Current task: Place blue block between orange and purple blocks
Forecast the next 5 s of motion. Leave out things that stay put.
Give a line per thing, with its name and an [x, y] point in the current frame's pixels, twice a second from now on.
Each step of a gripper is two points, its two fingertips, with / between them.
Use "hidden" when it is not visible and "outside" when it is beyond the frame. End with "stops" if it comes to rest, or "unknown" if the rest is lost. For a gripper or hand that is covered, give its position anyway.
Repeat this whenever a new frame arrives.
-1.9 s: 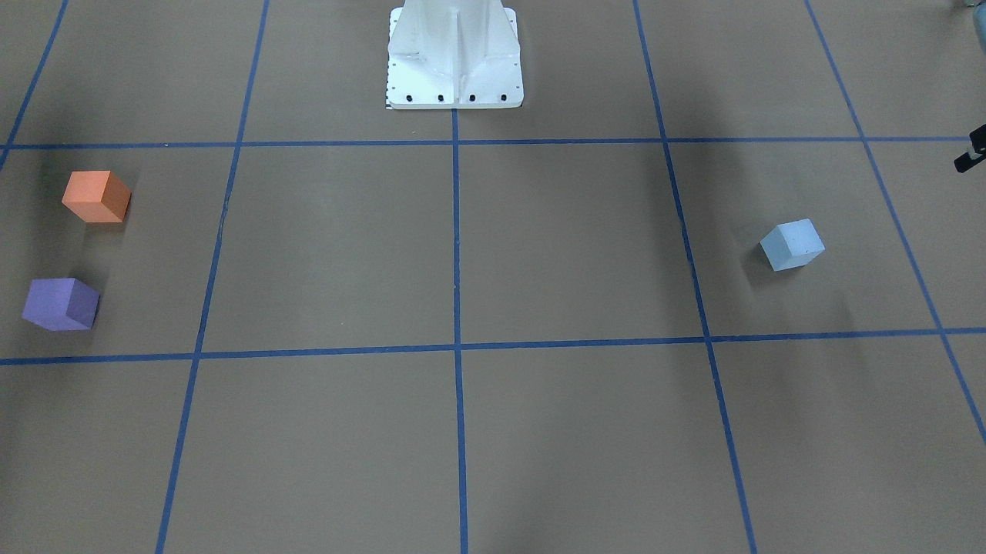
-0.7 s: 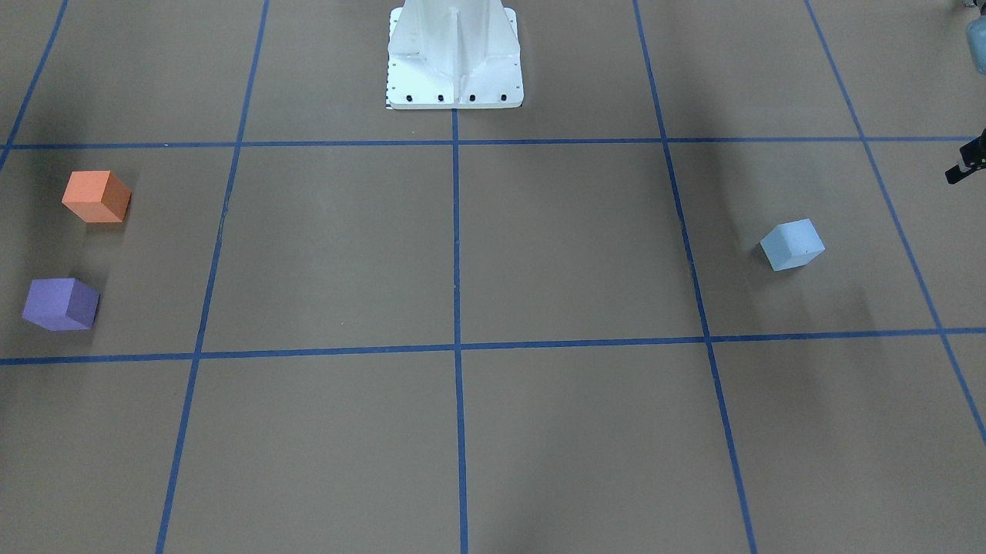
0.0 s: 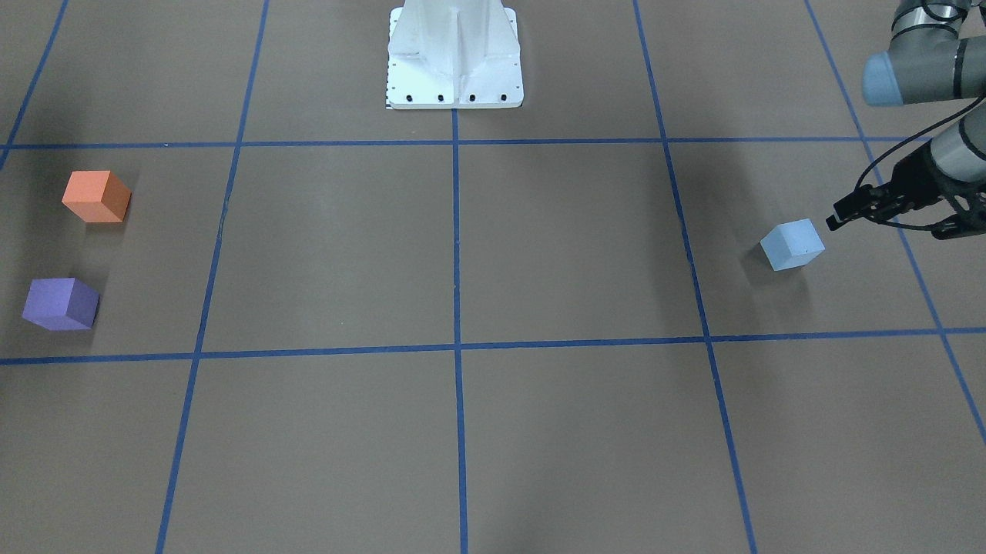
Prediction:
light blue block: [792, 245] [792, 245] [792, 245] [763, 249] [727, 254] [656, 248] [520, 223] [423, 218] [354, 214] stops
robot's left gripper: [878, 219]/[834, 224] [827, 225]/[786, 237] [805, 231]/[764, 245] [796, 235]/[757, 248] [768, 246]/[739, 253] [670, 246]/[640, 249] [514, 209]/[481, 211] [400, 209]/[366, 212] [373, 209]/[340, 211] [375, 205]/[334, 206] [390, 185]/[334, 185]
robot's right gripper: outside outside outside outside outside outside outside outside outside outside [47, 216]/outside

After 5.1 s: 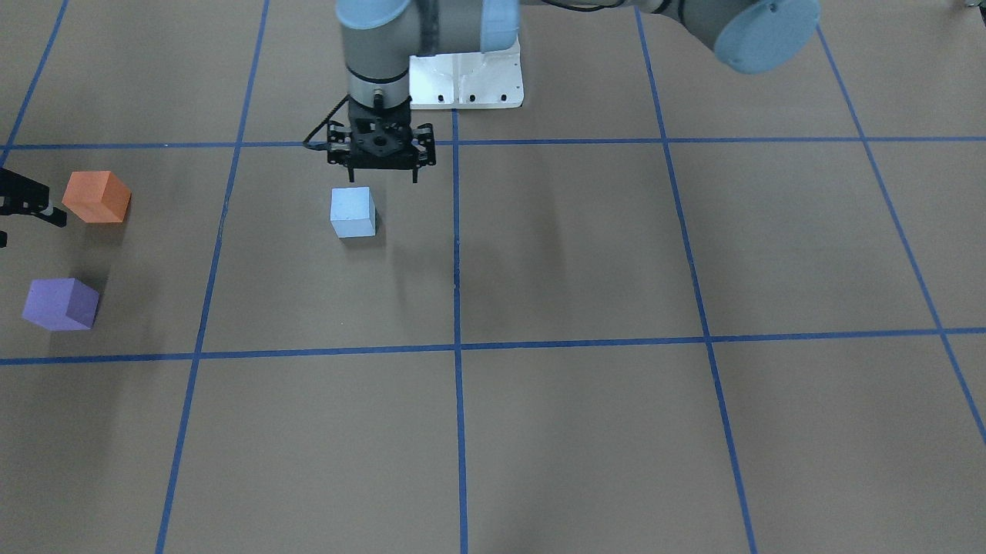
light blue block: [353, 212] [353, 212] [353, 212] [353, 212] [353, 212] [352, 212] [352, 212] [351, 212] [245, 221] [119, 231] [77, 231]
robot's left gripper: [411, 181]/[354, 180] [556, 166]/[501, 162] [593, 173]/[537, 172] stops
robot's right gripper: [65, 221]/[10, 240] [209, 240]/[157, 249] [328, 221]/[277, 227] [354, 208]/[305, 214] [366, 205]/[318, 211] [376, 202]/[327, 207] [378, 212]/[328, 215] [376, 222]/[331, 225] [310, 230]/[275, 232] [144, 241]/[105, 242] [99, 239]/[60, 237]

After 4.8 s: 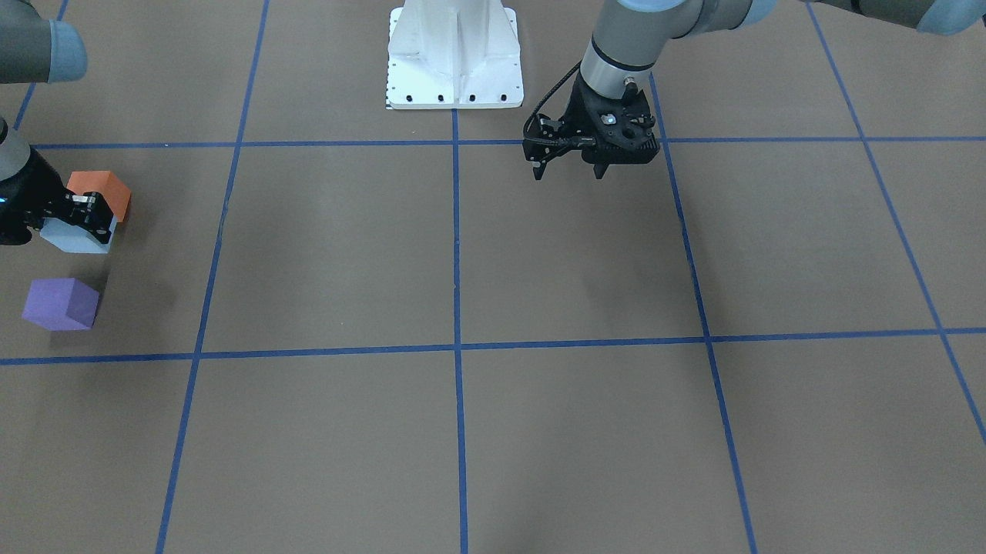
light blue block: [79, 229] [74, 235] [70, 240] [74, 244] [79, 248] stops
robot's left gripper: [595, 176]/[539, 177] [593, 177]/[538, 178] [591, 176]/[536, 177] [591, 176]/[536, 177] [591, 176]/[536, 177] [590, 176]/[535, 177] [589, 177]/[534, 178] [597, 180]/[541, 181] [704, 204]/[644, 200] [919, 217]/[852, 206] outside/[968, 206]
robot's right gripper: [107, 239]/[67, 238] [95, 244]/[56, 241] [96, 252]/[57, 248] [101, 259]/[62, 255] [106, 258]/[67, 255] [109, 258]/[65, 255] [111, 254]/[52, 252] [65, 248]/[2, 248] outside outside outside

